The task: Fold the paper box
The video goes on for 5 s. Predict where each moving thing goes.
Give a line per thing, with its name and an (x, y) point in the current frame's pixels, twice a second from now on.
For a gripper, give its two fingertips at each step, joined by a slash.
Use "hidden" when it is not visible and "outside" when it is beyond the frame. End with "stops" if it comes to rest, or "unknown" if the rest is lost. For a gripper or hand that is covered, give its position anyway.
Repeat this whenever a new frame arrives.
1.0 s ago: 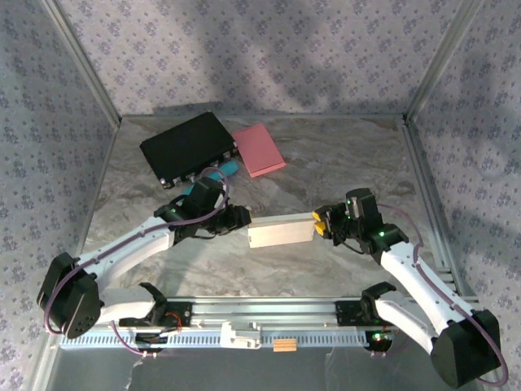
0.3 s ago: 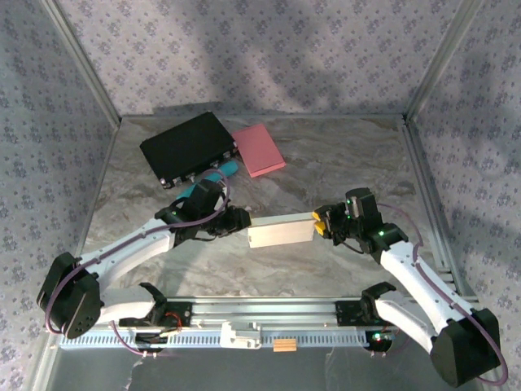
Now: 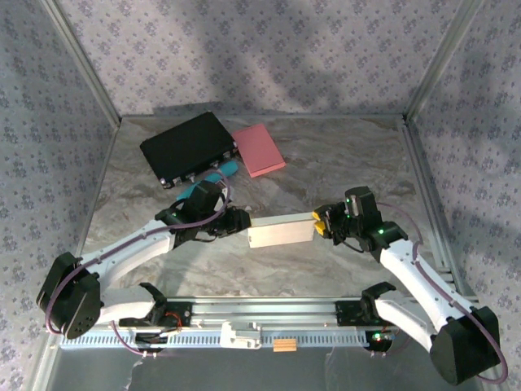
white paper box: (282, 230) (282, 230) (282, 230) (282, 230) (284, 231) (289, 233) (292, 236) (286, 228) (279, 221) stops
robot's left gripper: (246, 226)/(251, 224) (246, 226)/(251, 225) (247, 226)/(251, 225) (247, 226)/(252, 225) (248, 226)/(252, 225) (255, 227)/(259, 226) (259, 233)/(263, 234) (242, 238)/(255, 239) (230, 229)/(245, 228) (162, 202)/(188, 189) (130, 214)/(160, 203)
robot's right gripper: (314, 215)/(316, 224) (317, 211)/(320, 224) (319, 216)/(321, 226) (317, 219)/(319, 226) (317, 219)/(319, 226) (313, 210)/(320, 228) (316, 221)/(321, 241) (309, 217)/(315, 233) (316, 205)/(334, 227) (364, 174)/(394, 188) (357, 194)/(387, 200)

